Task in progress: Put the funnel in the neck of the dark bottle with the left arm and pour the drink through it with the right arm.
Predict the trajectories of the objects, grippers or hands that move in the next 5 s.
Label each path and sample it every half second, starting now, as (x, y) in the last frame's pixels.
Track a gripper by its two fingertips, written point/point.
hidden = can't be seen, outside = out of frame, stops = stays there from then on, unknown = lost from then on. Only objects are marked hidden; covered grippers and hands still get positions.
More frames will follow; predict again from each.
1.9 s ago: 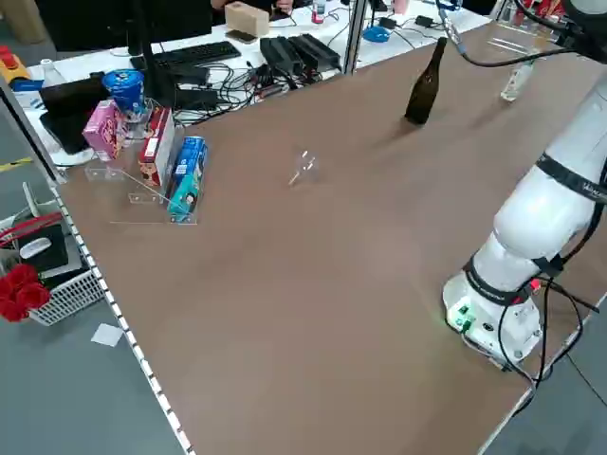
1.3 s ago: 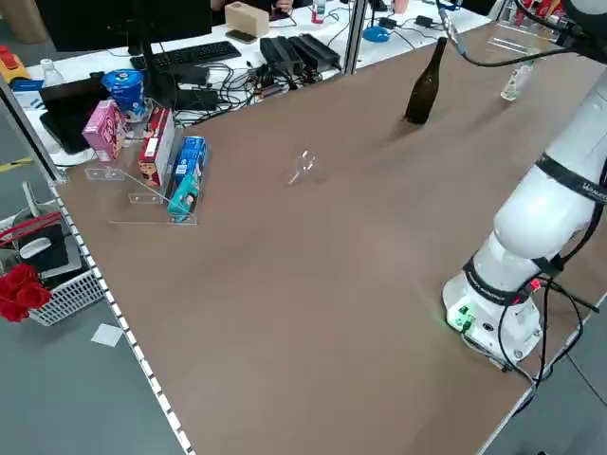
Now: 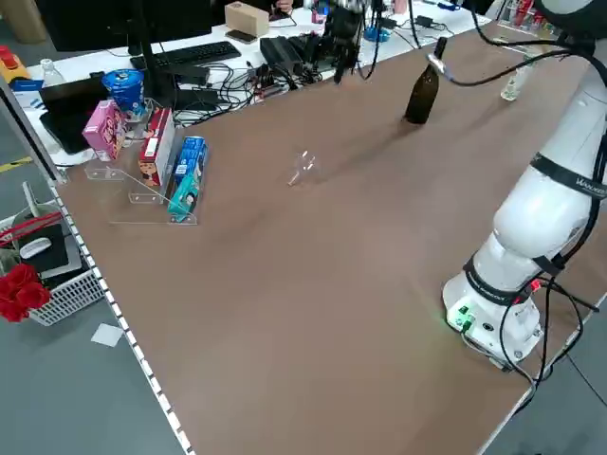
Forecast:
clear funnel: (303, 167) (303, 167) (303, 167) (304, 165) (304, 154) (305, 143) (314, 122) (357, 64) (404, 34) (451, 4) (453, 6)
left gripper: (336, 82)/(341, 80) (320, 105)/(330, 106) (305, 128)/(318, 132) (293, 145)/(309, 151) (295, 136)/(307, 141) (297, 127)/(306, 130) (307, 109)/(313, 111) (346, 56)/(353, 57) outside outside outside

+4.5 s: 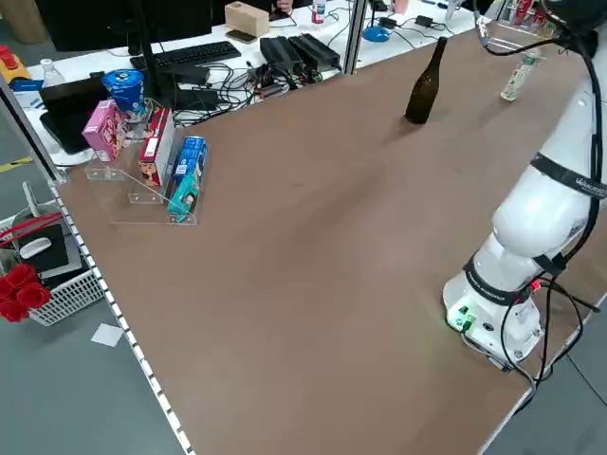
clear funnel: (451, 4) (453, 6) (455, 9) (454, 11) (453, 13) (451, 14) stops

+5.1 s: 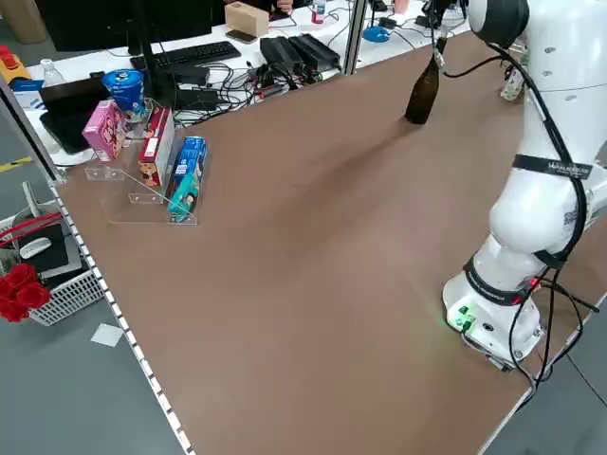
left gripper: (434, 21)/(440, 19) (430, 22)/(436, 21) (425, 22)/(431, 22) (421, 23)/(428, 24) (423, 24)/(431, 23) (425, 25)/(434, 22) (427, 26)/(436, 21) outside outside outside outside

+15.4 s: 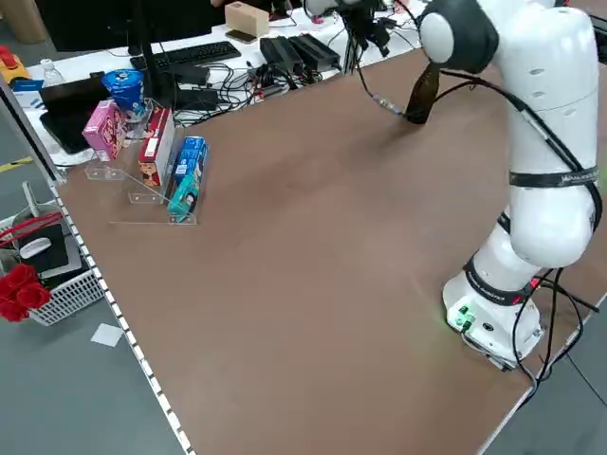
small clear drink bottle: hidden hidden hidden (520, 61) (520, 70) (520, 78) stops
right gripper: outside outside outside (513, 53)/(531, 62) (512, 64)/(531, 72) (511, 73)/(530, 81) (510, 76)/(529, 83) (510, 75)/(530, 83) (511, 73)/(532, 81) (512, 72)/(534, 81) outside

